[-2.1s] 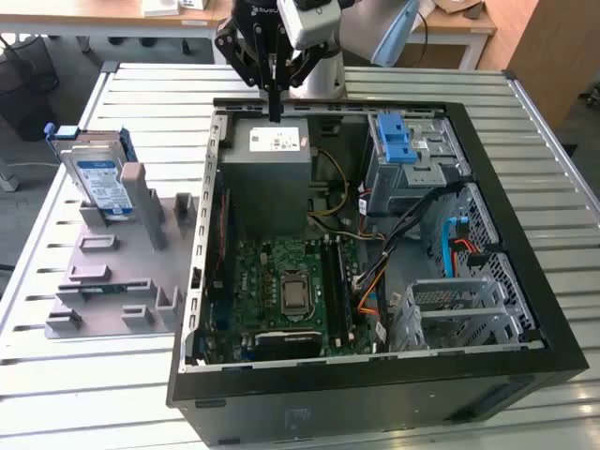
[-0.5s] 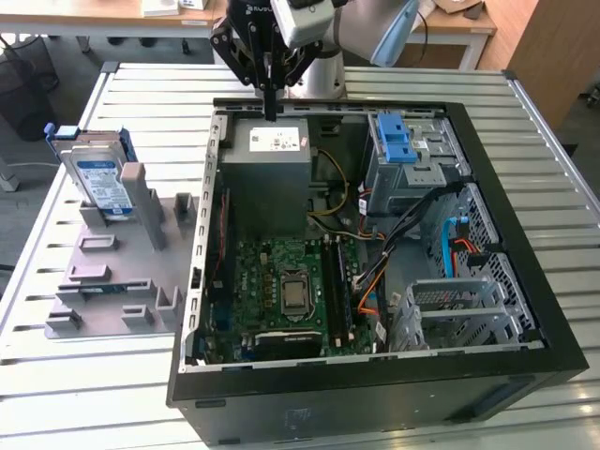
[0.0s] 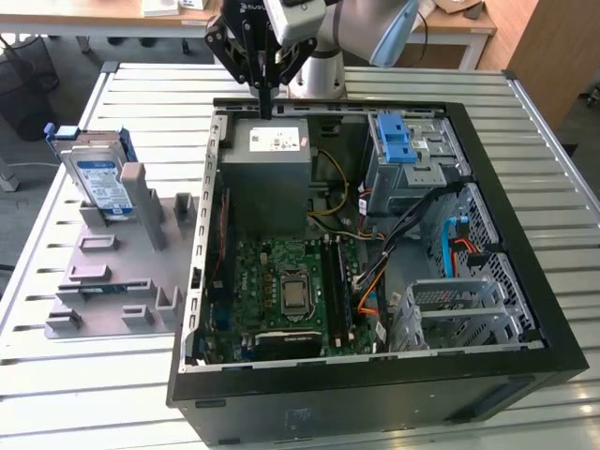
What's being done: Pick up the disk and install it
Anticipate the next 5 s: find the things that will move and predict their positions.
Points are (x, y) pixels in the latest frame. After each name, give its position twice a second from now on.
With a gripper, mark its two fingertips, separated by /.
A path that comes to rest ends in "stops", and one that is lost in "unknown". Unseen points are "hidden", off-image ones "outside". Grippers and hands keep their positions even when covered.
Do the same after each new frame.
black robot gripper: (263, 118)/(268, 118) (262, 118)/(267, 118) (261, 118)/(266, 118) (259, 118)/(264, 118) (256, 118)/(261, 118) (253, 118)/(257, 118) (250, 119)/(254, 119) (246, 119)/(251, 119) (244, 119)/(249, 119) stops

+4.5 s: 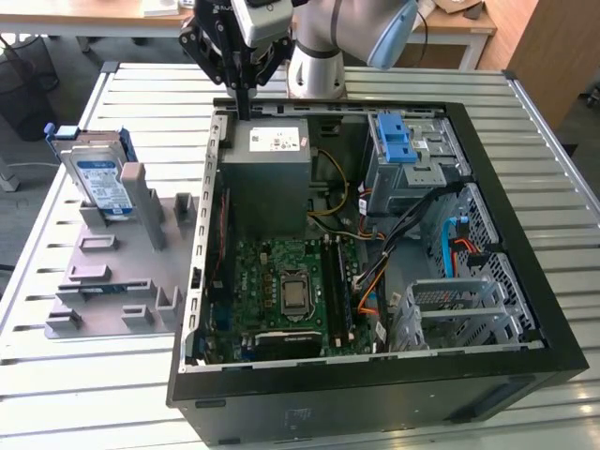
black robot gripper: (242, 119)/(247, 119) (240, 119)/(244, 119) (237, 119)/(242, 119) (234, 118)/(240, 118) (230, 117)/(235, 117) (228, 116)/(232, 116) (226, 116)/(231, 116) (220, 115)/(226, 115) (216, 115)/(220, 115) (209, 115)/(214, 115) (203, 115)/(208, 115)

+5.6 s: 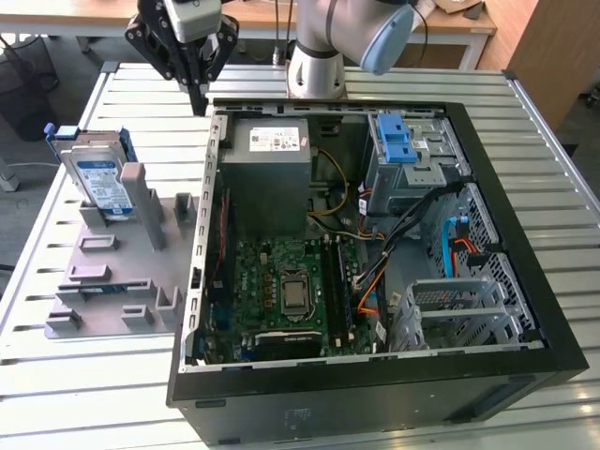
black robot gripper: (197, 114)/(202, 114) (192, 114)/(197, 114) (186, 114)/(190, 114) (179, 115)/(184, 115) (173, 115)/(178, 115) (167, 114)/(172, 114) (162, 114)/(167, 114) (157, 113)/(162, 113) (151, 112)/(157, 112) (146, 113)/(152, 113) (141, 114)/(147, 114)

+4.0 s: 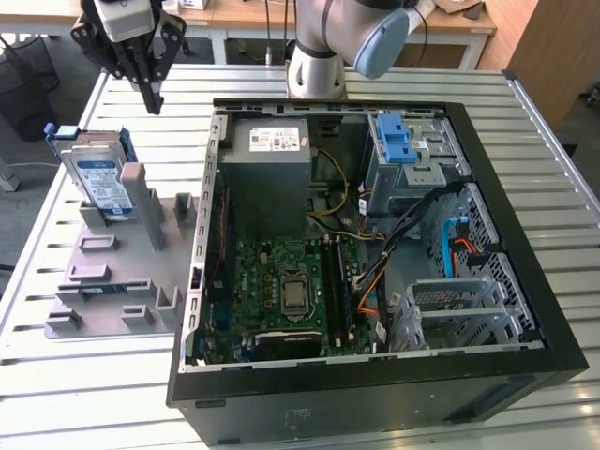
black robot gripper: (151, 112)/(157, 112) (146, 113)/(152, 113) (141, 114)/(147, 114) (136, 114)/(142, 114) (130, 114)/(135, 114) (123, 114)/(127, 114) (112, 113)/(117, 113) (103, 113)/(108, 113) (97, 113)/(102, 113) stops

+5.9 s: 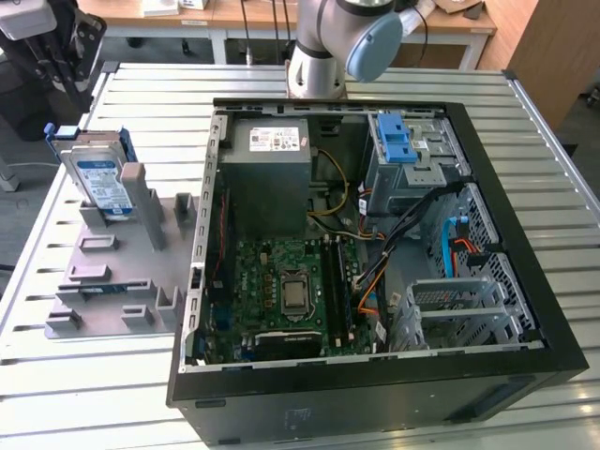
black robot gripper: (80, 112)/(85, 112) (72, 112)/(78, 112) (65, 111)/(71, 111) (60, 111)/(66, 111) (54, 111)/(59, 111) (50, 111)/(55, 111) stops

